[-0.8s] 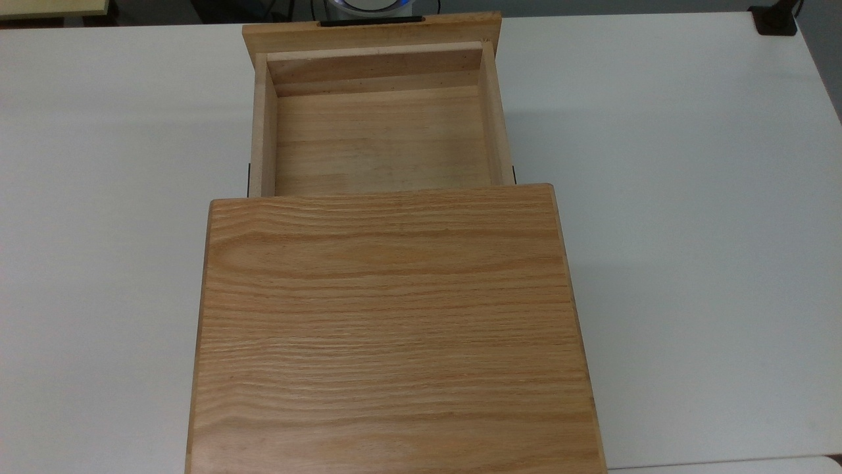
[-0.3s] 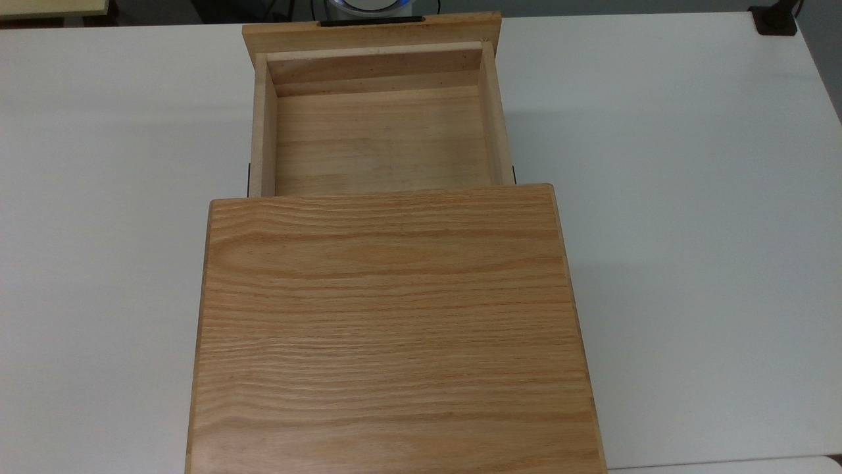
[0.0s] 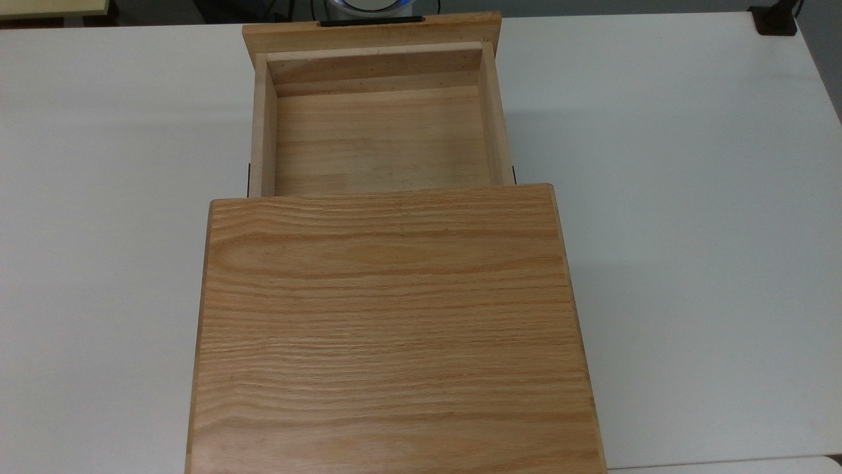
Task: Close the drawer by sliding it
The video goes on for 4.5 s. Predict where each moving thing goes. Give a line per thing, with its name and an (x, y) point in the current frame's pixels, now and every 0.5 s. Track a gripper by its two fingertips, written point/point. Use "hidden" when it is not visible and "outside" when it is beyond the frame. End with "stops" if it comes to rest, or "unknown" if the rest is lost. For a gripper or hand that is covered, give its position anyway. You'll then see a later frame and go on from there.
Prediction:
wooden drawer with black handle: (378, 124) (378, 124) (378, 124) (378, 148) (380, 204) (383, 264) (385, 301) stops
gripper: (272, 15)/(341, 11) (311, 3)/outside outside (402, 52)/(402, 52) (406, 100)/(406, 100) (409, 156)/(410, 156) (413, 192)/(413, 192) (404, 198)/(407, 197) (358, 69)/(402, 68) (329, 17)/(399, 16)

